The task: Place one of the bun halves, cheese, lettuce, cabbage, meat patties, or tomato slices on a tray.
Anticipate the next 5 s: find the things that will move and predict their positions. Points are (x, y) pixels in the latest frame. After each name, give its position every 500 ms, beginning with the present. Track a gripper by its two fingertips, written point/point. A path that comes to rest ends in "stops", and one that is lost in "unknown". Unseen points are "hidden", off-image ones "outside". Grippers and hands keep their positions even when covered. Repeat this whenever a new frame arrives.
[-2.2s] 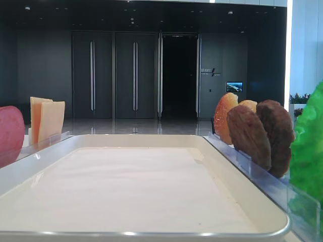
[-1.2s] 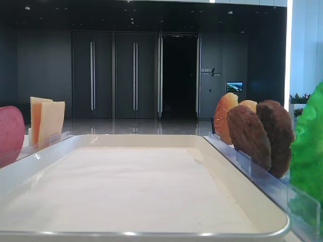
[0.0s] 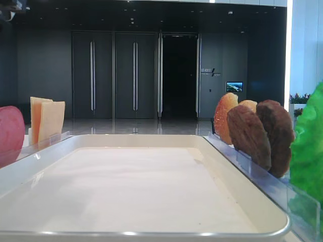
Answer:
flat bottom bun half: hidden hidden hidden hidden (35, 43) (82, 72) (122, 129) (124, 145) (132, 159) (118, 180) (114, 191)
robot's left gripper: outside outside outside outside (28, 14)/(41, 5) (77, 66)/(86, 54) (118, 124)/(125, 115) (118, 144)/(126, 136) (128, 157)/(136, 148) (92, 189)/(123, 166) (67, 179)/(118, 146)

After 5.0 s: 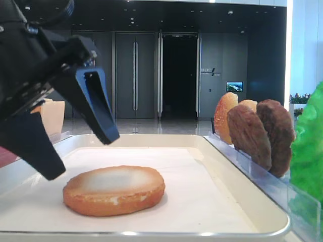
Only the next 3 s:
robot's left gripper: (66, 187)/(118, 153) (36, 105)/(83, 74) outside outside stops

